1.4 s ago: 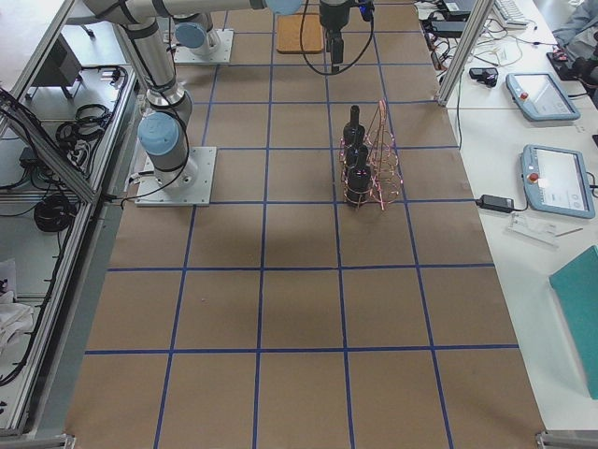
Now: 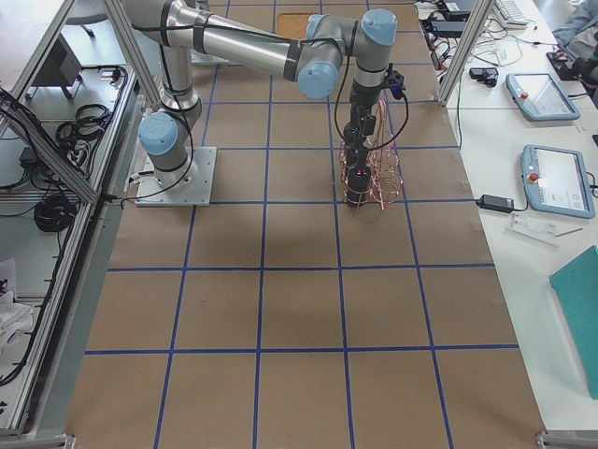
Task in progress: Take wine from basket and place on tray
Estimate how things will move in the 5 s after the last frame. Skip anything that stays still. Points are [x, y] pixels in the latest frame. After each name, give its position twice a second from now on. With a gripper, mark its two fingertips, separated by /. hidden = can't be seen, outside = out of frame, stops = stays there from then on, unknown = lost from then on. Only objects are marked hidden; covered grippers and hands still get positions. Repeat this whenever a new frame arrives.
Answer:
dark wine bottle: [357, 157] [357, 157] [357, 157] [357, 155] [357, 154] [342, 127] [322, 93] [302, 59] [305, 53] [306, 54] [304, 60]
robot's right gripper: [355, 120]/[363, 140] [356, 125]/[362, 145] [356, 128]/[361, 145] [356, 132]/[359, 143] [357, 134]/[359, 141] [352, 106]/[355, 113] [316, 59]/[318, 66] [297, 25]/[298, 31] [302, 19]/[301, 25] [302, 28]/[301, 33] [301, 35]/[300, 40]

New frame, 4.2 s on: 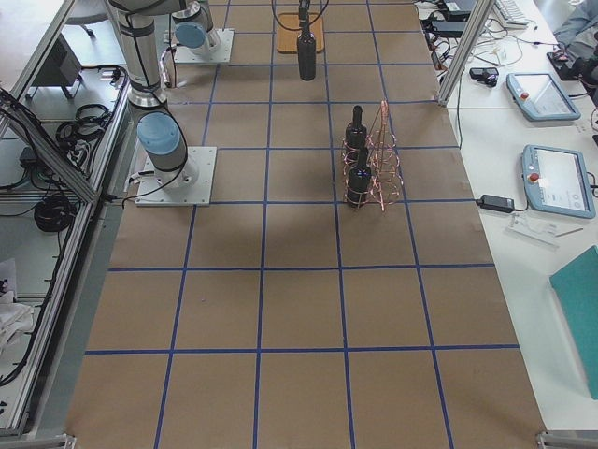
dark wine bottle: [306, 51] [305, 57] [303, 62] stops
robot's left gripper: outside outside outside outside outside outside/[304, 1] [300, 9]/[299, 22] [300, 26]/[299, 39] [300, 33]/[298, 45] stops
robot's right gripper: [303, 23]/[302, 28] [302, 32]/[300, 37] [300, 37]/[299, 42] [301, 38]/[299, 44] [311, 21]/[307, 36] [321, 28]/[323, 45] [322, 36]/[328, 51] [325, 40]/[331, 56] stops

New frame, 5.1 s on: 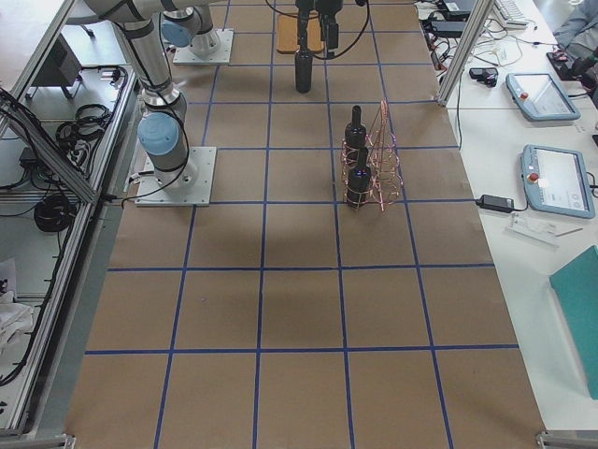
dark wine bottle: [303, 64] [304, 64] [306, 46] [308, 24] [310, 4] [304, 8] [303, 11] [302, 13] stops
robot's left gripper: [302, 36]/[301, 44] [303, 39]/[302, 44] [306, 25]/[305, 29] outside outside outside outside outside outside outside outside

